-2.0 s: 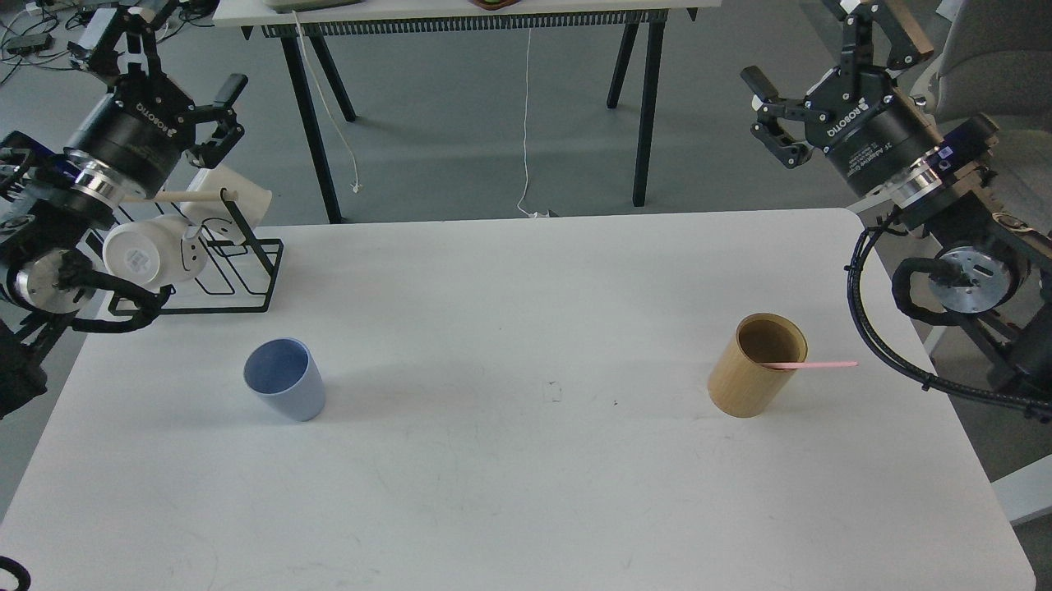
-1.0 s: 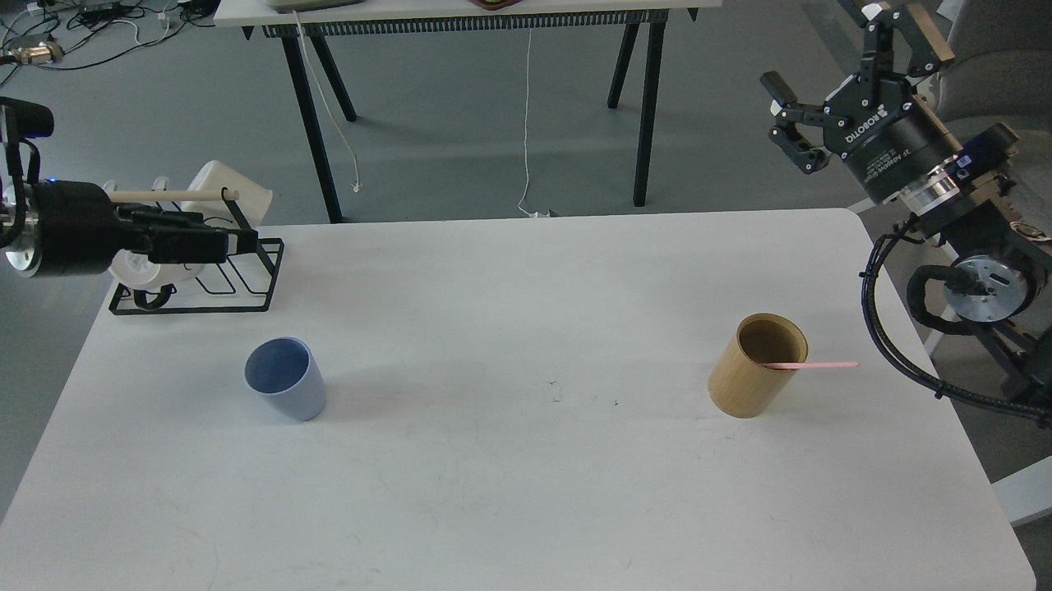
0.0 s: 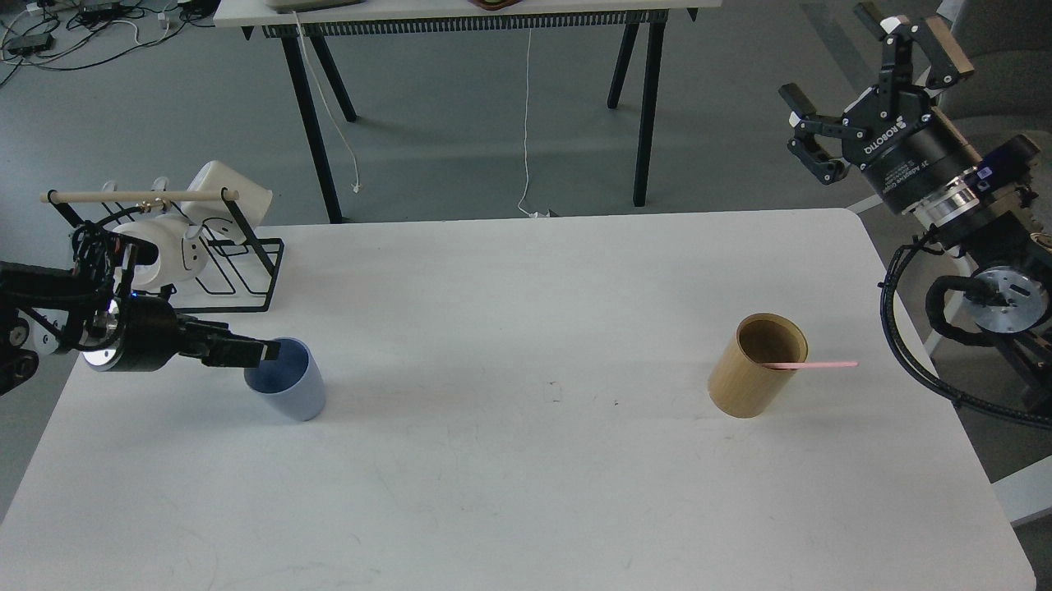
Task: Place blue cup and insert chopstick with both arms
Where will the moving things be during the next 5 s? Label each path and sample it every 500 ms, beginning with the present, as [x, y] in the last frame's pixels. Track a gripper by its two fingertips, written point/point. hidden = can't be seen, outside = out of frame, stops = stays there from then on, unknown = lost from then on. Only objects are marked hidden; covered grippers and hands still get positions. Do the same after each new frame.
blue cup: [286, 379] [286, 379] [286, 379] [407, 322] [548, 325] [574, 372] stops
robot's left gripper: [269, 347]/[219, 330] [276, 359]/[237, 347] [260, 355]/[260, 355] [351, 306]/[351, 306] [539, 292]/[539, 292] [564, 340]/[564, 340] [577, 349]/[558, 326] [612, 251]/[571, 244] outside/[557, 44] outside/[529, 36] outside/[524, 54]
robot's right gripper: [862, 9]/[791, 84] [872, 12]/[799, 87] [875, 11]/[802, 86] [899, 3]/[823, 78] outside/[930, 58] outside/[965, 61] outside/[963, 61] outside/[985, 63] outside [982, 402]/[1045, 383] [852, 436]/[899, 404]

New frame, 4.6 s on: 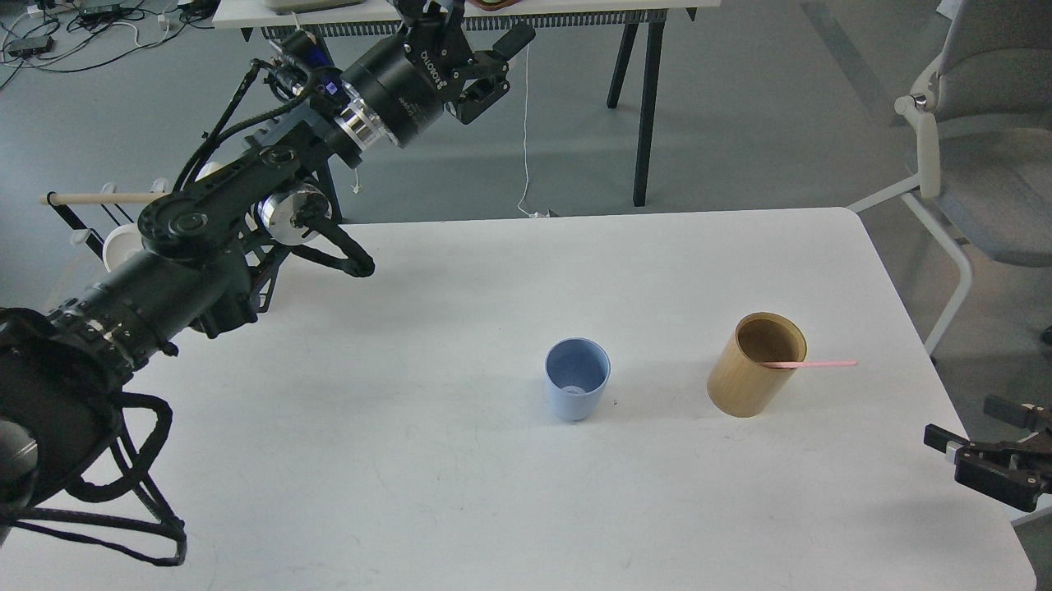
pink chopstick: [792, 366] [792, 366] [792, 366] [794, 365] [796, 364] [796, 364] [797, 364] [799, 364] [808, 326] [795, 249] [702, 232]
robot's left gripper: outside/[531, 37] outside/[523, 59] outside/[518, 67] [494, 2]/[516, 76] [488, 19]/[509, 90] [487, 19]/[508, 90] [484, 20]/[505, 91] [482, 21]/[503, 92] [481, 24]/[502, 95] [471, 30]/[491, 100] [466, 31]/[487, 101]
robot's right gripper: [947, 430]/[1005, 405] [828, 417]/[872, 384] [785, 372]/[821, 343] [795, 372]/[826, 346] [802, 373]/[826, 353] [808, 368]/[824, 355] [812, 362]/[822, 353] [817, 359]/[817, 359] [837, 324]/[837, 324] [857, 240]/[857, 240] [708, 216]/[708, 216]

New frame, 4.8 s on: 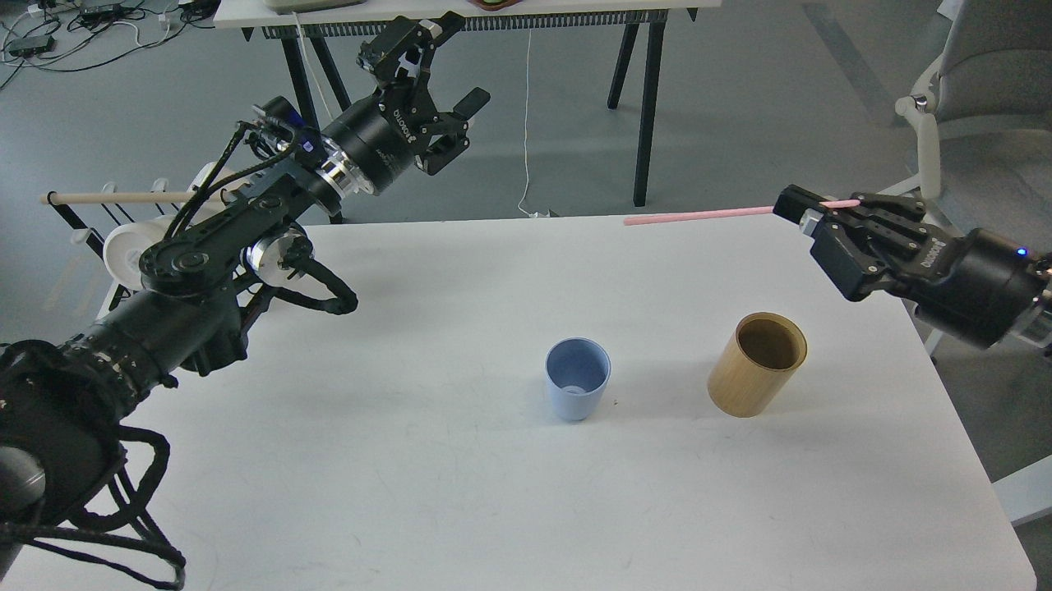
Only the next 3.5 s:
pink chopstick: [743, 212] [643, 278] [669, 334] [652, 341] [616, 371] [595, 389] stops
robot's left gripper: [466, 31]/[487, 101] [459, 45]/[480, 113] [463, 50]/[484, 118] [457, 61]/[478, 128] [458, 63]/[479, 130] [456, 60]/[478, 127] [386, 40]/[417, 109] [366, 66]/[403, 133]
robot's right gripper: [781, 203]/[781, 203] [672, 269]/[672, 269] [701, 325]/[701, 325] [674, 339]/[685, 322] [657, 343]/[676, 314] [680, 178]/[712, 177] outside/[743, 76] outside/[736, 88]

